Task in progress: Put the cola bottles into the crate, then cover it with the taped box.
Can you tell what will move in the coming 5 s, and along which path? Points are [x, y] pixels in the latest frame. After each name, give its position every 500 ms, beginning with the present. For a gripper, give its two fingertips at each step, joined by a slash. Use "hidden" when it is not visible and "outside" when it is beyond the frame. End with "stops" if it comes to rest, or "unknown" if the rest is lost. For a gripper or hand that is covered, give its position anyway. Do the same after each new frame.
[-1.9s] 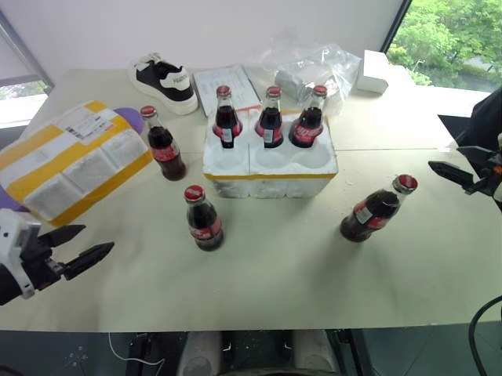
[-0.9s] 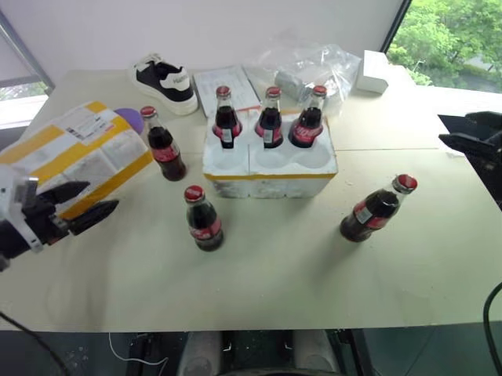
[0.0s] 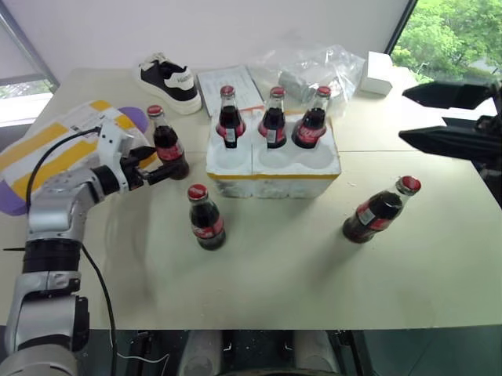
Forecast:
glass cola bottle: [166, 146] [166, 146] [162, 146] [197, 94] [227, 111] [235, 131] [233, 141] stops
left gripper: [158, 148]/[180, 164] [165, 142]/[187, 157] [167, 143]/[185, 154] [209, 97]/[222, 113] [237, 113]/[247, 133] [245, 132]/[253, 155] [230, 126]/[240, 152] [186, 148]/[188, 179] [162, 163]/[160, 197] [156, 169]/[155, 203] [153, 175]/[151, 210]
right gripper: [402, 93]/[398, 134] [405, 96]/[396, 132] [397, 106]/[387, 141] [392, 121]/[380, 156] [396, 124]/[381, 159] [399, 121]/[382, 155] [400, 112]/[383, 146] [361, 108]/[351, 153] [301, 137]/[294, 182] [257, 182]/[250, 222] [239, 199]/[230, 235]

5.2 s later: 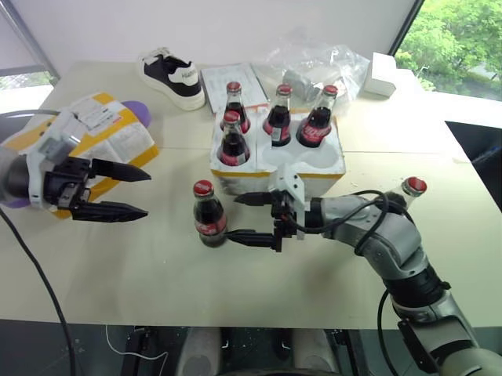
glass cola bottle: [208, 218] [208, 218] [208, 215] [222, 173] [259, 114] [278, 117] [276, 130] [276, 136] [277, 141] stops
left gripper: [151, 178]/[149, 213] [151, 182]/[148, 217] [151, 179]/[149, 215] [155, 173]/[153, 209] [164, 169]/[162, 205] [167, 166]/[166, 202] [171, 163]/[171, 199] [184, 159]/[182, 193] [197, 155]/[193, 188] [206, 155]/[201, 188] [206, 156]/[200, 190]
right gripper: [234, 200]/[224, 234] [216, 203]/[204, 238] [205, 202]/[193, 233] [218, 166]/[206, 189] [252, 111]/[240, 130] [271, 113]/[260, 131] [295, 124]/[281, 143] [355, 122]/[336, 145] [416, 119]/[391, 146] [446, 181]/[411, 201] [421, 213]/[389, 227]

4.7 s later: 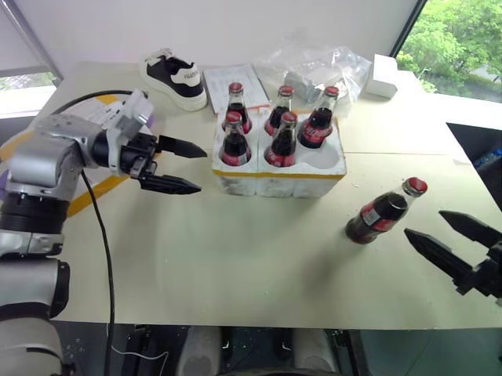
glass cola bottle: [379, 212] [379, 212] [382, 211] [396, 177] [362, 127] [341, 121] [329, 139] [322, 145] stops
left gripper: [208, 155]/[202, 189] [205, 157]/[198, 191] [203, 158]/[196, 193] [204, 159]/[197, 194] [203, 158]/[198, 193] [200, 156]/[197, 192] [198, 157]/[196, 193] [119, 171]/[137, 206] [55, 182]/[88, 217] outside [6, 184]/[33, 213]
right gripper: [438, 211]/[404, 230] [410, 214]/[379, 226] [386, 208]/[362, 216] [387, 172]/[365, 181] [354, 126]/[331, 141] [334, 116]/[313, 132] [324, 129]/[304, 148] [349, 110]/[332, 136] [364, 92]/[351, 125] [348, 101]/[343, 140] [351, 112]/[349, 160]

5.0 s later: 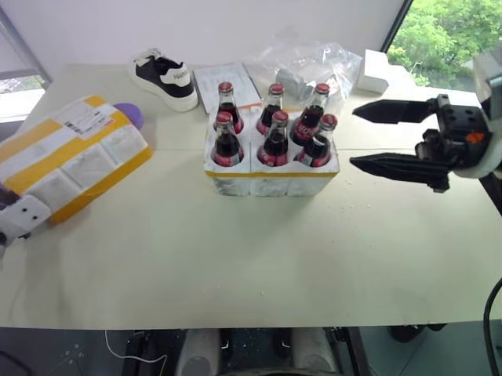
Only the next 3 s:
white foam box with yellow tape: [73, 158] [65, 140] [111, 43] [216, 26] [290, 72] [294, 107] [285, 121]
left gripper: [6, 184]/[33, 213] [4, 163]/[33, 191] [28, 48]/[54, 84] [121, 15]/[136, 48] [199, 46]/[205, 70] [202, 81]/[209, 111] [180, 103]/[195, 142]
right gripper: [351, 112]/[349, 160] [366, 111]/[358, 161] [377, 122]/[366, 163] [394, 133]/[377, 168] [403, 133]/[382, 165] [406, 135]/[384, 165] [410, 140]/[388, 169]

